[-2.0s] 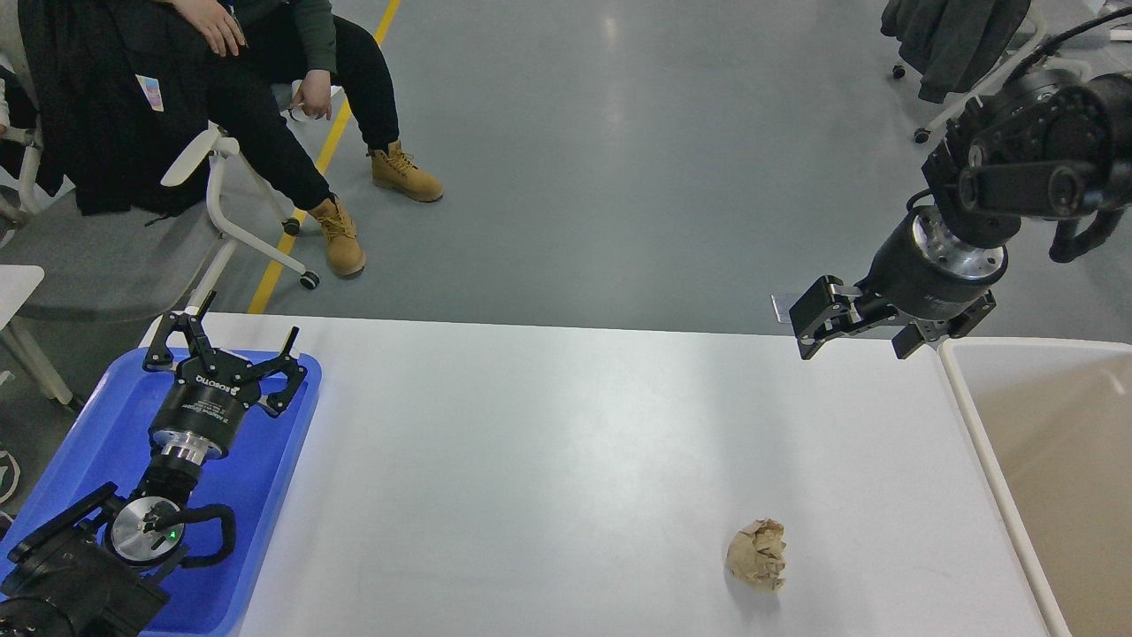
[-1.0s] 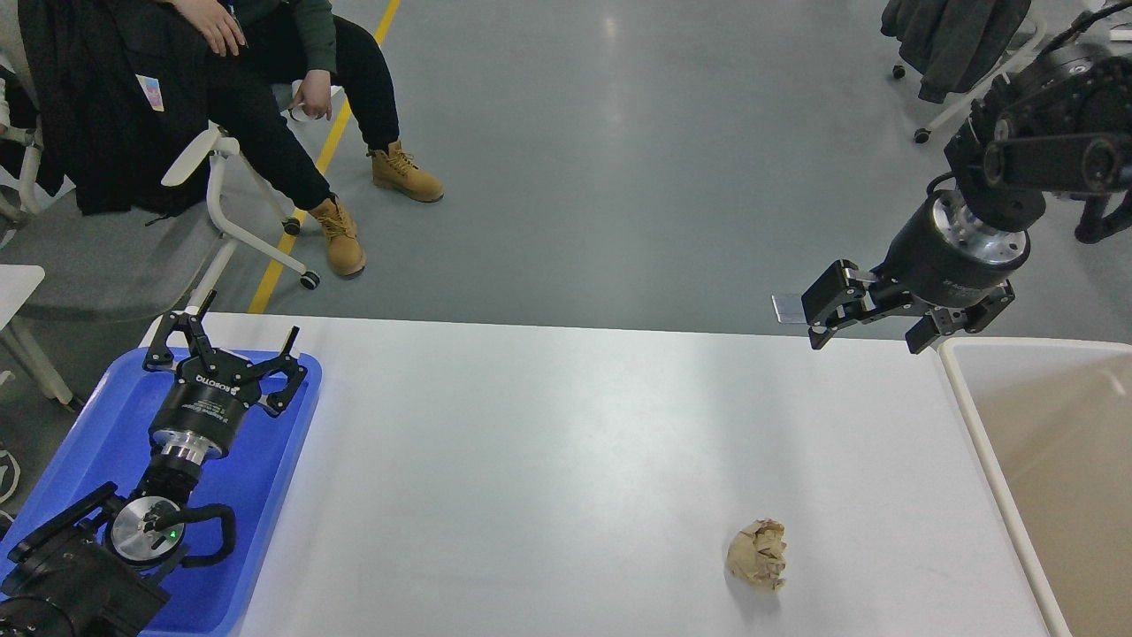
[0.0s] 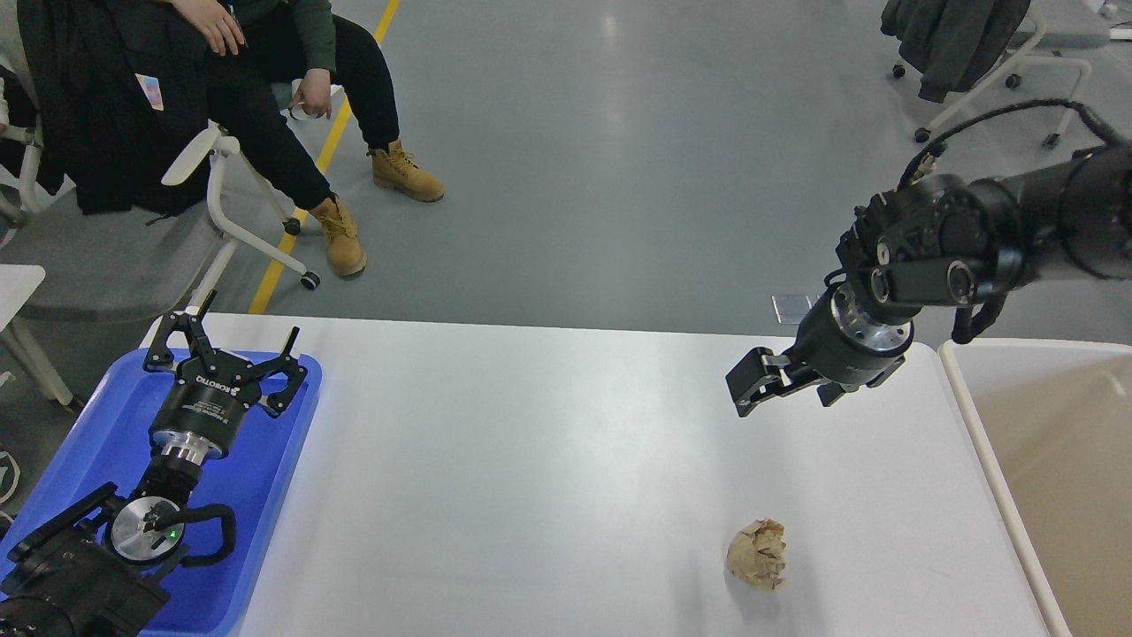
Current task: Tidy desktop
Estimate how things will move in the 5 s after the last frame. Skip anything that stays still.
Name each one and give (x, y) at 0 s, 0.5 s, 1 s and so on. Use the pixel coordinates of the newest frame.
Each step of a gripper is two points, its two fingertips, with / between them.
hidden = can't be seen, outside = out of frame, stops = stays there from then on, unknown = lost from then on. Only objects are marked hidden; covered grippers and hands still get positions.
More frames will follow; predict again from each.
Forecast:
crumpled brown paper ball: (757, 556) (757, 556) (757, 556) (757, 556) (757, 556) (774, 564) (775, 544) (773, 436) (799, 352) (809, 302) (804, 286)
robot's right gripper: (718, 409)/(790, 398) (728, 456)/(798, 444) (726, 503)/(795, 494) (719, 527)/(786, 519) (719, 542)/(784, 536) (746, 549)/(750, 548) (743, 532)/(743, 532) (735, 417)/(735, 417) (753, 321)/(753, 321) (764, 270)/(764, 270) (757, 262)/(757, 262)

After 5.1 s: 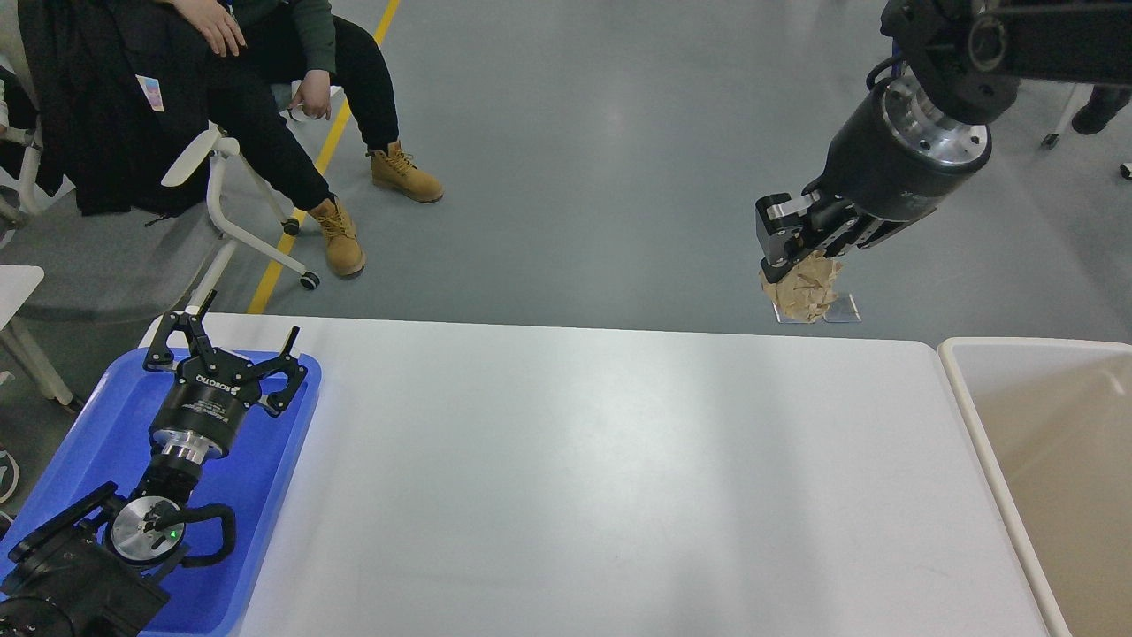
crumpled brown paper ball: (803, 285) (870, 244) (976, 219) hidden hidden hidden hidden hidden hidden hidden hidden
robot's right gripper: (755, 261)/(755, 261) (817, 215)/(817, 215) (1075, 193)/(1075, 193) outside outside outside outside (1119, 254)/outside (1015, 139)/(1103, 166) outside/(922, 14) outside/(964, 28)

